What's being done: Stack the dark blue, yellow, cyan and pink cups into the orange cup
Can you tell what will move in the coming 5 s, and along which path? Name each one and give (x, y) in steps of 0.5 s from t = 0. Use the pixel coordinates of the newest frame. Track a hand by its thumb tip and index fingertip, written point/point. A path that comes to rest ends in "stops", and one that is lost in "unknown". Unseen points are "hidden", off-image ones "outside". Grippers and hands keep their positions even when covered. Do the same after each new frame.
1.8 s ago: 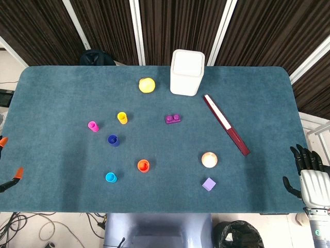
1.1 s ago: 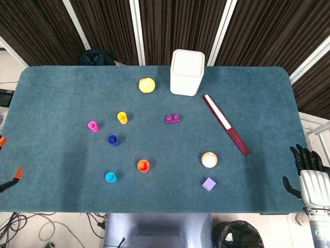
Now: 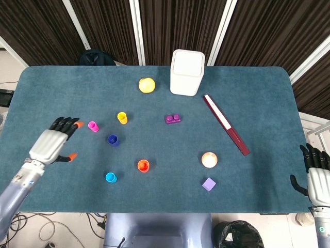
dark blue cup: (113, 140) (113, 140) (113, 140) (113, 140) (113, 140) (119, 140) (132, 154) (139, 163) (140, 164) (141, 164) (143, 165)
left robot hand: (76, 154)/(83, 123) (100, 149)/(109, 122) (110, 147)/(119, 126) (109, 147)/(117, 129) (111, 145)/(118, 133) (117, 145)/(123, 132) (129, 160)/(137, 147) (135, 168)/(144, 155) (136, 169)/(145, 157) (137, 169)/(146, 157) (137, 168)/(149, 150)
right robot hand: (292, 175)/(301, 146) (299, 173)/(310, 144) (300, 174)/(310, 145) (300, 174)/(310, 145) (300, 174)/(310, 145) (300, 174)/(312, 145) (301, 174)/(313, 144) (303, 173)/(316, 144) (304, 173)/(317, 144) stops

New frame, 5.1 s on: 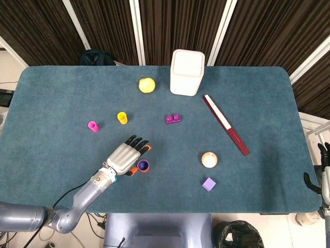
yellow cup: (122, 118) (122, 118) (122, 118) (122, 118) (122, 118) (122, 118) (122, 118) (123, 119) (130, 127) (137, 143) (141, 158)
left robot hand: (137, 168)/(150, 148) (128, 156)/(141, 133) (120, 137)/(129, 113) (120, 124)/(127, 102) (120, 123)/(126, 103) (120, 124)/(125, 108) (120, 123)/(124, 111) (122, 124)/(126, 112) (129, 131)/(134, 119) (135, 147)/(143, 136) (138, 162)/(148, 151)
right robot hand: (305, 173)/(319, 144) (305, 174)/(318, 144) (309, 173)/(323, 145) (311, 173)/(325, 145) (311, 174)/(325, 146) (313, 174)/(326, 146) (314, 174)/(328, 146) (315, 174)/(328, 146) (314, 174)/(328, 146) (314, 174)/(328, 146) outside

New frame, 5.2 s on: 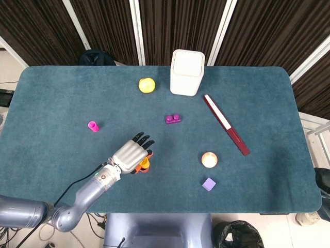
cyan cup: hidden hidden hidden hidden (111, 177) (111, 177) (111, 177) (111, 177) (112, 177) (116, 174) (132, 159)
left robot hand: (140, 166)/(151, 155) (142, 169)/(152, 158) (139, 169)/(150, 156) (127, 172)/(141, 155) (110, 176)/(126, 154) (96, 180)/(111, 159) (103, 183)/(115, 167) (106, 181)/(116, 168) (108, 180)/(117, 168) (111, 177)/(121, 165) (127, 163)/(135, 151)

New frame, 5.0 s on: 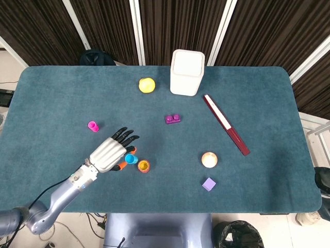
cyan cup: (131, 159) (141, 161) (141, 165) stops
left robot hand: (126, 163)/(135, 151) (136, 165)/(145, 153) (137, 168)/(146, 156) (136, 167)/(148, 153) (124, 155)/(136, 136) (102, 132)/(110, 111) (97, 127)/(102, 108) (95, 129)/(100, 112) (92, 131)/(95, 117) (91, 131)/(95, 117) (89, 130)/(92, 120)
right robot hand: (317, 173)/(329, 146) outside outside outside outside (311, 175)/(326, 147) stops

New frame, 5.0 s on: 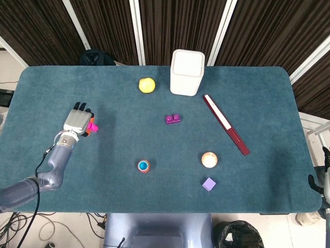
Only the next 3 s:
pink cup: (92, 127) (105, 127) (131, 157) (137, 165) (137, 164) stops
left robot hand: (89, 130)/(92, 120) (102, 131)/(106, 120) (127, 160)/(134, 149) (133, 168)/(141, 158) (134, 167)/(141, 156) (134, 166)/(143, 154) (134, 166)/(147, 151)

